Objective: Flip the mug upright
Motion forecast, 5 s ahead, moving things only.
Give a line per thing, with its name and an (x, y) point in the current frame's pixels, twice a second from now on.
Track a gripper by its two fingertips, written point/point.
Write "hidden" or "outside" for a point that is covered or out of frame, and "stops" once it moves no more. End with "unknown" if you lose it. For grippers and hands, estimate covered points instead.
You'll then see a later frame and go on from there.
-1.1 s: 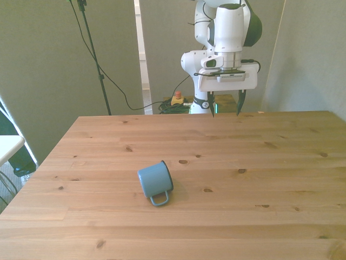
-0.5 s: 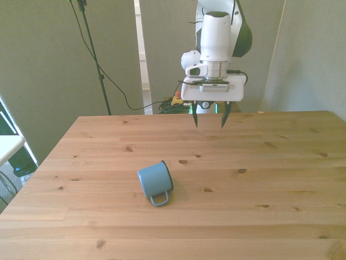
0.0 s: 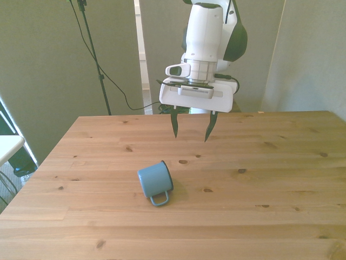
blue enamel mug: (156, 181) (156, 181) (156, 181) (156, 181) (156, 181) (156, 181) (154, 183) (153, 185) (150, 185) (146, 190) (155, 190)
gripper: (177, 135)/(203, 139) (161, 148)/(188, 156) (156, 151)/(182, 163) (154, 157)/(179, 170) (147, 160)/(171, 176) (141, 164)/(164, 181) (135, 161)/(157, 180) (134, 160)/(157, 179) (138, 165)/(155, 179) (142, 171)/(150, 177) (150, 174)/(151, 175)

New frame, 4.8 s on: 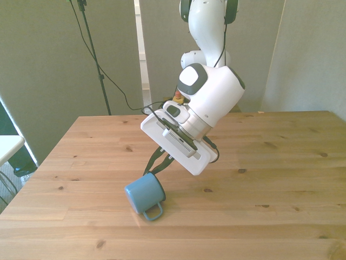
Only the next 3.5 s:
blue enamel mug: (145, 195) (169, 182) (192, 169) (207, 165) (216, 167) (226, 169) (227, 170) (222, 170)
gripper: (146, 173)/(149, 176) (158, 170)/(158, 170) (173, 155)/(173, 155) (200, 144)/(200, 144) (207, 151)/(207, 151) (214, 161)/(214, 161) (212, 163)/(212, 163) (196, 165)/(206, 164)

